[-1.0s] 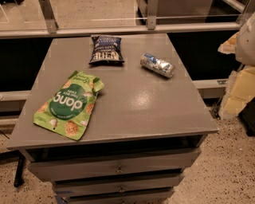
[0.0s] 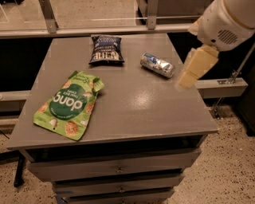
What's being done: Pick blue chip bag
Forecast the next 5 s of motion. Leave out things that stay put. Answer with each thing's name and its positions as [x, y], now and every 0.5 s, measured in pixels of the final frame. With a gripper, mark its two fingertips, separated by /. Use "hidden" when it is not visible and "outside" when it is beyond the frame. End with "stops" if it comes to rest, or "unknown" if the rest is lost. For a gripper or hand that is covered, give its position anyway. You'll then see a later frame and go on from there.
robot gripper: [179, 88]/[189, 30] [149, 74]/[166, 19] [133, 65]/[153, 15] [125, 70]/[149, 25] [111, 73]/[137, 35] [104, 73]/[128, 40] [103, 72]/[124, 42] [101, 70]/[121, 43] [99, 67]/[116, 44] [97, 61]/[112, 44] [99, 57]/[108, 46]

